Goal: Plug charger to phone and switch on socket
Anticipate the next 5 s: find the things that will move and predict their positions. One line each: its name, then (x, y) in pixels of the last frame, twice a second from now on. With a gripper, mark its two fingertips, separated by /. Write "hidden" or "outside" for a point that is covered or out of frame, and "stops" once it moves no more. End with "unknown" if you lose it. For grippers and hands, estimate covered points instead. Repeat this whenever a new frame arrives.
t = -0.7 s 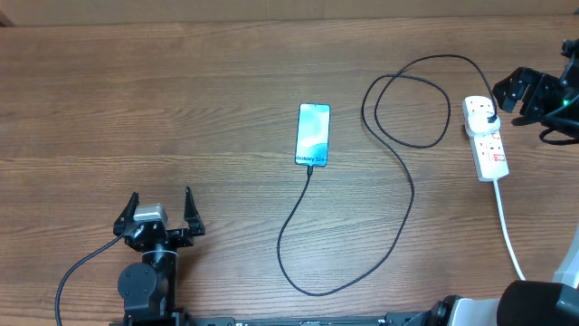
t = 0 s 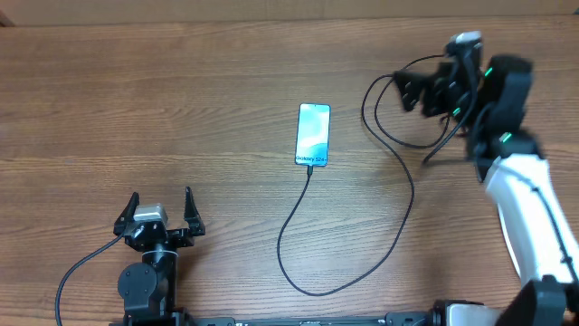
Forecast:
robot's right gripper: (392, 78)/(433, 68) (381, 132)/(427, 111) (382, 181)/(427, 162) (390, 190)/(436, 176) (398, 189)/(446, 178) (408, 185)/(456, 179) stops

